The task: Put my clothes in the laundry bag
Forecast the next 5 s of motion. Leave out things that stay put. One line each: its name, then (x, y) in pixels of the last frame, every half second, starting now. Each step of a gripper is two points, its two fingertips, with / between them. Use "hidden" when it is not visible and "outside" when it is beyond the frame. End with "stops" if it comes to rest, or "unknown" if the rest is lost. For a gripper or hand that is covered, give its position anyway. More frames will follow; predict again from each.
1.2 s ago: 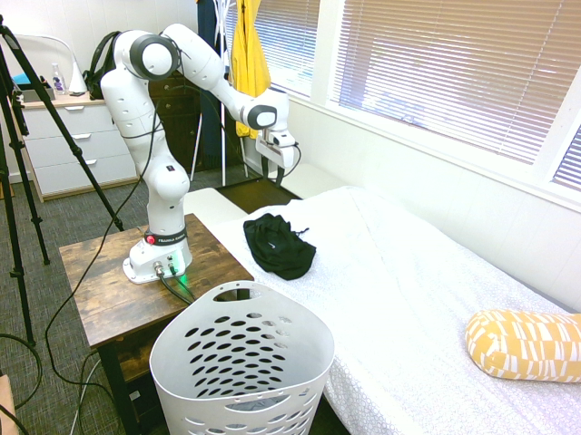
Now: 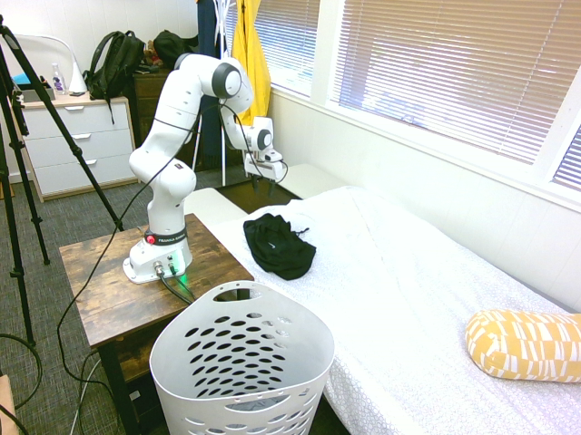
black shorts: (279, 247) (279, 247) (279, 247) (280, 247) (280, 248) (280, 248) (282, 242) (284, 234) (274, 216) (243, 223) (198, 286)
gripper: (271, 197)/(259, 193) (271, 217)/(259, 214) (270, 227)/(257, 225) (272, 234)/(259, 232) (270, 236)/(261, 235) (267, 234)/(263, 234) (268, 230)/(267, 230) (281, 195)/(280, 195) (279, 168)/(278, 168) (238, 153)/(237, 153) (201, 229)/(200, 229)

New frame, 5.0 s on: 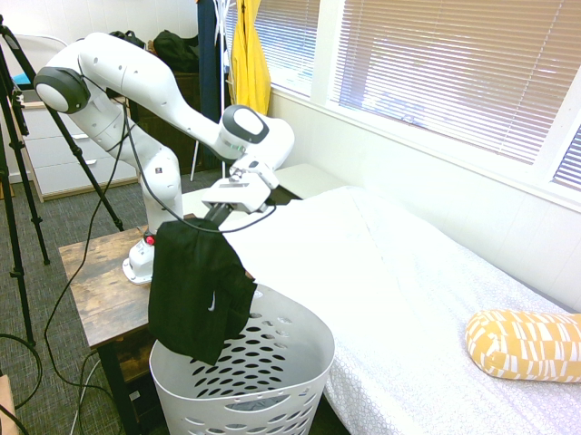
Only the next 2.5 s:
black shorts: (198, 286) (216, 334) (229, 358) (236, 386) (238, 408) (238, 408)
gripper: (201, 229)/(200, 229) (215, 290)/(215, 290) (235, 316)/(234, 316) (242, 317)/(238, 317) (285, 267)/(277, 266) (301, 200)/(290, 196)

